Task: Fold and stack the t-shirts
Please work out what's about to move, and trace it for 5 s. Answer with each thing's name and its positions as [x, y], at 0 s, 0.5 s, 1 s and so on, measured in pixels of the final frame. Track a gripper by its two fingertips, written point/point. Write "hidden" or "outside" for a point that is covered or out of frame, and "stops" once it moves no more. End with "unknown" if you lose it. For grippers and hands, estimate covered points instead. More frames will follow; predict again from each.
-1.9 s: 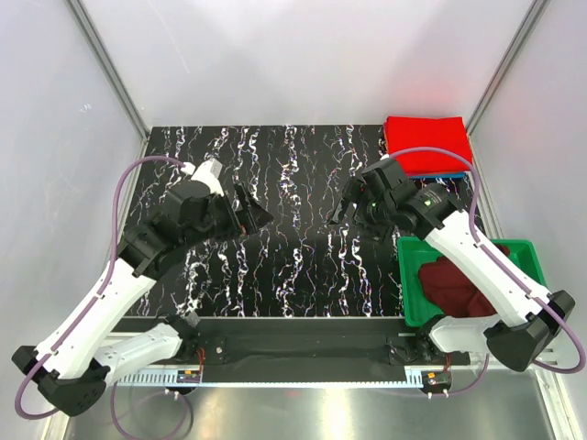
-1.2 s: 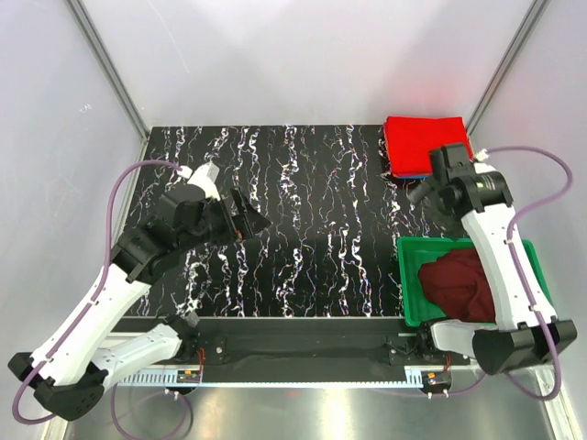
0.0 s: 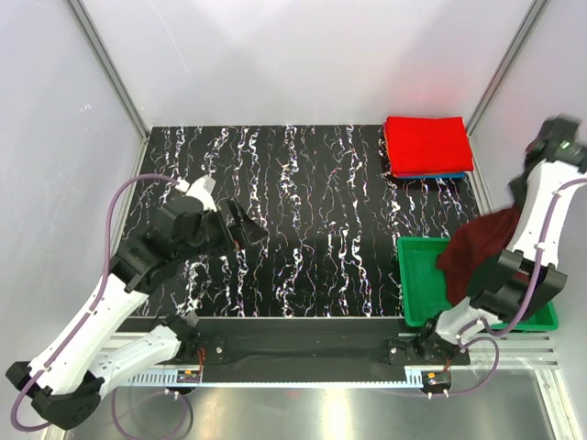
dark red t-shirt: [486, 255] [446, 209] [315, 172] [277, 226] [275, 237] [275, 237] [275, 237] [275, 237] [275, 237] [275, 237] [279, 169]
left gripper: [268, 234]/[232, 201] [263, 220]/[228, 189] [240, 203]/[204, 174] [230, 226]/[203, 195] [235, 212]/[218, 184] [245, 191]/[231, 175] [249, 189]/[231, 188] [252, 188]/[235, 196] [253, 192]/[244, 196] [254, 194]/[249, 196] [234, 107]/[230, 111]
right gripper: [513, 203]/[518, 207] [412, 113]/[414, 118] [332, 68]/[334, 72] [326, 217]/[332, 220] [328, 231]/[348, 234] [332, 235]/[351, 237] [325, 236]/[343, 240] [323, 236]/[339, 241] [326, 236]/[341, 240] [331, 237]/[336, 239] [356, 133]/[360, 136]

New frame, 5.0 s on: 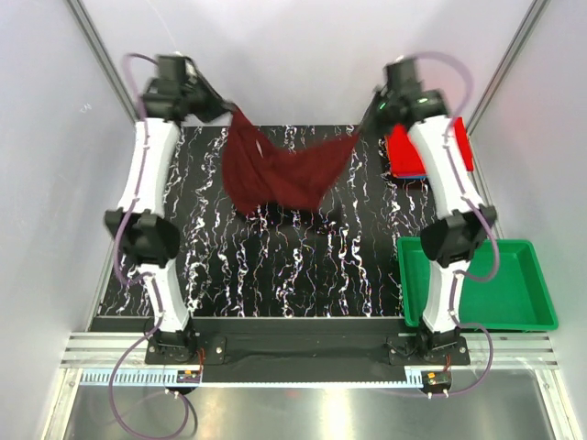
dark red t-shirt: [279, 169] [290, 160] [282, 188] [274, 215] [277, 215] [260, 197] [261, 197] [261, 197] [263, 203] [268, 208] [304, 257]
left gripper: [234, 106]/[230, 110] [217, 153]/[214, 158] [209, 189]/[197, 197] [202, 223]/[182, 235] [232, 243]/[217, 258] [209, 186]/[185, 198] [237, 221]/[213, 238] [238, 243]/[215, 258] [215, 234]/[191, 250] [207, 212]/[186, 225] [230, 201]/[205, 212]
right gripper: [356, 132]/[360, 136] [383, 175]/[389, 181] [355, 229]/[366, 233] [324, 280]/[342, 281] [291, 253]/[313, 255] [342, 232]/[366, 237] [330, 189]/[353, 196] [334, 186]/[349, 191] [334, 210]/[343, 213] [340, 223]/[348, 226] [352, 279]/[373, 284]

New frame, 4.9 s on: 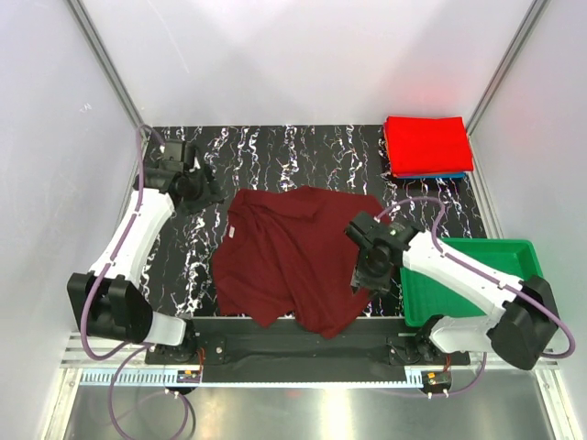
left gripper: [223, 200]/[198, 211] [282, 212]/[255, 218] [310, 210]/[285, 213] [315, 213]/[294, 215] [291, 198]/[278, 201] [232, 219]/[217, 226] [248, 238]/[227, 251] [263, 243]/[241, 262] [262, 244]/[243, 261] [255, 246]/[247, 253] [230, 232]/[225, 237]
right gripper: [353, 291]/[374, 295] [343, 201]/[361, 208] [350, 206]/[365, 210] [350, 207]/[363, 212] [350, 205]/[362, 210] [356, 219]/[369, 225] [356, 224]/[370, 229] [359, 228]/[372, 233] [359, 229]/[373, 234] [359, 228]/[374, 233] [359, 206]/[378, 215]

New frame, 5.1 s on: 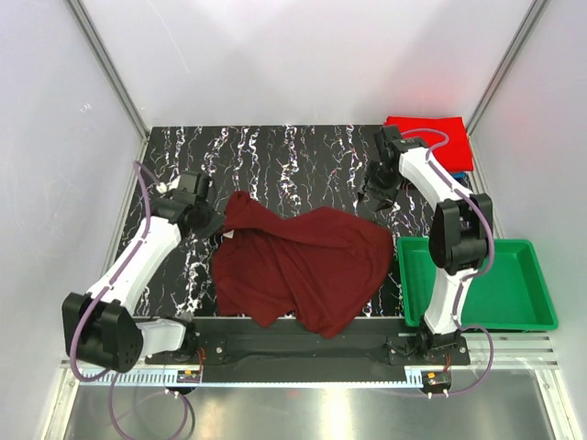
dark red t-shirt: [299, 264] [296, 265] [294, 266] [293, 264] [293, 262] [290, 257] [284, 260] stops
left gripper: [223, 228]/[218, 233] [213, 234]/[208, 238] [207, 235]/[202, 239] [207, 226]/[202, 231] [209, 217]/[204, 220] [210, 213]/[205, 218] [212, 245]/[205, 252] [213, 256]/[205, 264] [214, 256]/[206, 264] [216, 256]/[208, 264] [217, 258]/[211, 264]
right gripper: [359, 200]/[379, 210] [339, 212]/[359, 219] [329, 218]/[349, 222] [327, 209]/[340, 211] [327, 201]/[335, 202] [334, 197]/[342, 197] [343, 230]/[363, 231] [347, 225]/[370, 229] [358, 231]/[379, 235] [365, 228]/[383, 233] [352, 221]/[366, 225]

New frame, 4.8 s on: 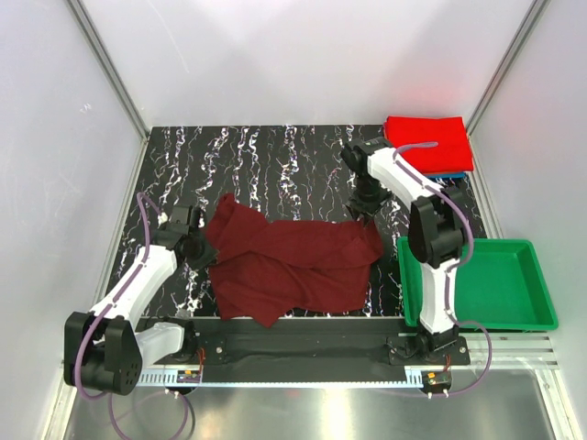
dark red t-shirt: [287, 262] [287, 262] [287, 262] [287, 262] [287, 262] [287, 262] [289, 261] [289, 238] [291, 234] [294, 255] [295, 256]
left gripper: [216, 258]/[210, 264] [217, 258]/[213, 264] [217, 258]/[213, 264] [217, 258]/[213, 264] [217, 258]/[213, 264] [217, 258]/[213, 264] [215, 246]/[210, 251] [201, 217]/[197, 223] [180, 223]/[177, 229] [216, 263]/[209, 271] [232, 261]/[221, 266]
right gripper: [353, 219]/[369, 222] [350, 226]/[360, 230] [351, 230]/[360, 234] [353, 233]/[361, 237] [356, 235]/[362, 239] [359, 240]/[364, 242] [362, 227]/[368, 229] [371, 190]/[376, 193] [375, 214]/[381, 218] [357, 250]/[369, 250] [354, 251]/[369, 250]

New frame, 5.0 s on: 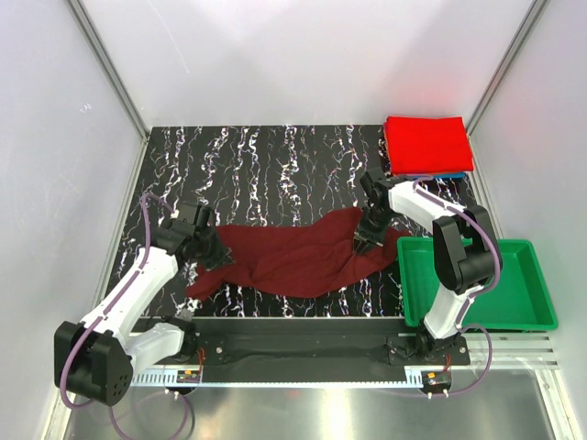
dark red t-shirt: [295, 256] [295, 256] [295, 256] [286, 209] [277, 164] [277, 176] [292, 250] [287, 198] [252, 159] [270, 197] [289, 230]
left gripper: [233, 260]/[222, 266] [233, 260]/[224, 265] [233, 260]/[226, 265] [204, 171]/[200, 178] [175, 86]/[174, 95] [162, 138]/[159, 146] [134, 199]/[131, 206] [130, 92]/[128, 100] [94, 100]/[93, 110] [37, 166]/[42, 173] [107, 122]/[113, 131]
right gripper: [354, 251]/[369, 250] [357, 253]/[367, 253] [359, 256]/[365, 257] [371, 153]/[376, 158] [381, 54]/[385, 62] [408, 110]/[412, 117] [449, 172]/[452, 178] [373, 60]/[376, 67] [401, 57]/[404, 64] [489, 122]/[496, 124] [440, 111]/[446, 116]

